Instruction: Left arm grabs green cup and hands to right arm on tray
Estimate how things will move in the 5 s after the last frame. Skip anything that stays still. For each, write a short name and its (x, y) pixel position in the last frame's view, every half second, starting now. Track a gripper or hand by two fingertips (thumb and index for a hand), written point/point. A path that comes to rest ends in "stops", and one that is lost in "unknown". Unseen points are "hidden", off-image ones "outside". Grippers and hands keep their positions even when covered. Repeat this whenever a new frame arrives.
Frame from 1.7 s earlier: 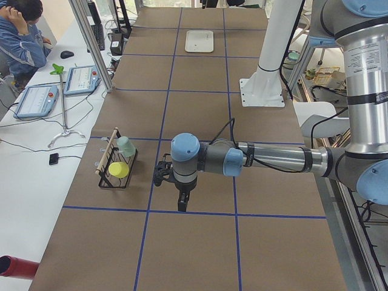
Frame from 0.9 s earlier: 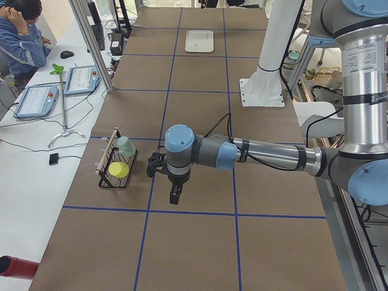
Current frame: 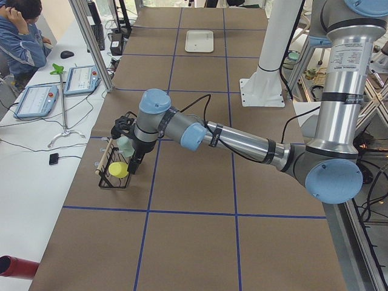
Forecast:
robot's left gripper: (133, 173)/(142, 155) (121, 157)/(133, 141) (118, 144)/(129, 130) (120, 143)/(129, 130) (119, 144)/(128, 131) (119, 146)/(128, 133) (118, 147)/(127, 135) (119, 147)/(128, 135) (121, 148)/(127, 139) (120, 147)/(127, 138) (117, 141)/(124, 132)

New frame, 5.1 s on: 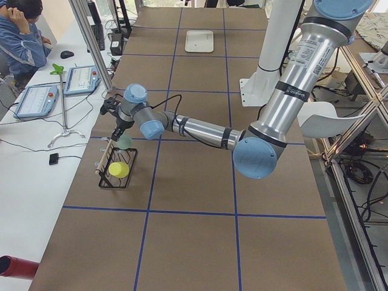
pale green cup: (124, 141) (124, 127) hidden hidden hidden hidden hidden hidden hidden hidden hidden
robot's left gripper: (115, 140)/(122, 131) (114, 131)/(121, 121) (121, 112)/(124, 100) (132, 96)/(133, 83) (147, 76)/(147, 62) (166, 56)/(165, 42) (174, 40)/(172, 26) (180, 34)/(178, 20) (184, 31)/(182, 17) stops
robot's right gripper: (182, 4)/outside (181, 3)/outside (178, 0)/outside (174, 0)/(172, 0) (172, 0)/(171, 4) (177, 6)/(175, 14) (186, 3)/(183, 17) (193, 2)/(190, 19) stops

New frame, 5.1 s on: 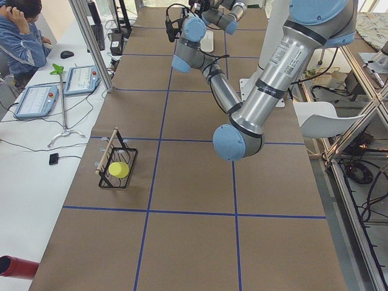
robot's left gripper: (187, 32)/(184, 18) (187, 31)/(185, 17) (188, 31)/(185, 17) (187, 32)/(185, 18) (187, 32)/(185, 18) (187, 32)/(185, 18) (187, 34)/(185, 16) (187, 35)/(185, 15) (186, 37)/(184, 17) (183, 44)/(180, 24) (177, 65)/(176, 47)
robot's right gripper: (191, 1)/(188, 18) (190, 1)/(188, 17) (190, 7)/(189, 18) (189, 10)/(188, 18) (189, 11)/(188, 17) (188, 13)/(188, 18) (189, 13)/(189, 15) (190, 11)/(190, 12) (186, 20)/(185, 20) (175, 30)/(175, 30) (169, 35)/(169, 35)

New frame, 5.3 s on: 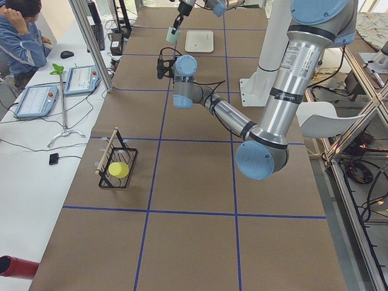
pale green cup: (173, 35) (178, 29) (183, 22) (187, 19) (189, 18) (192, 21) (194, 24) (195, 29) (195, 35) (195, 38) (195, 38)
human hand on the left: (9, 15)/(7, 9) (11, 15)/(10, 9) (14, 15)/(14, 8) (14, 15)/(14, 8) (14, 15)/(13, 8) (15, 18)/(14, 11) (17, 20)/(14, 13) (16, 19)/(14, 12) (15, 18)/(14, 9) (14, 18)/(11, 9) (12, 21)/(4, 15)
robot's left gripper: (174, 82)/(175, 64) (164, 112)/(167, 96) (159, 144)/(166, 130) (158, 170)/(166, 155) (166, 199)/(172, 181) (178, 226)/(181, 203) (180, 228)/(182, 204) stops
robot's right gripper: (169, 33)/(170, 33) (175, 25)/(175, 25) (182, 20)/(182, 20) (185, 19)/(184, 18) (187, 18)/(187, 18) (190, 18)/(190, 18) (192, 21)/(192, 21) (192, 32)/(192, 31) (192, 35)/(192, 35) (192, 37)/(191, 30) (188, 26)/(186, 19)

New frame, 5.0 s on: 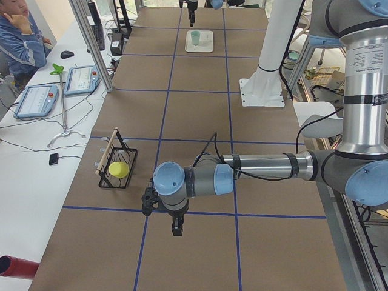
robot's left gripper: (180, 230)/(182, 206) (180, 230)/(182, 206) (180, 231)/(182, 207) (180, 231)/(182, 207) (177, 230)/(180, 206) (173, 227)/(177, 204) (172, 226)/(177, 203) (171, 224)/(176, 201) (170, 223)/(176, 200) (178, 228)/(181, 205) (188, 236)/(190, 213)
robot's right gripper: (188, 26)/(186, 19) (191, 9)/(188, 3) (200, 2)/outside stops

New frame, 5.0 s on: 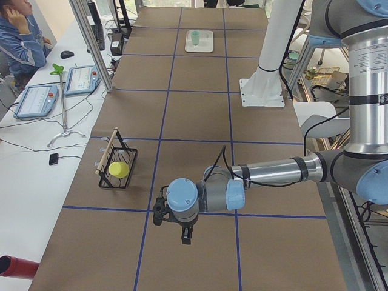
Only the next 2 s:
human hand on the left: (10, 18)/(8, 10) (16, 17)/(15, 9) (22, 17)/(22, 9) stops

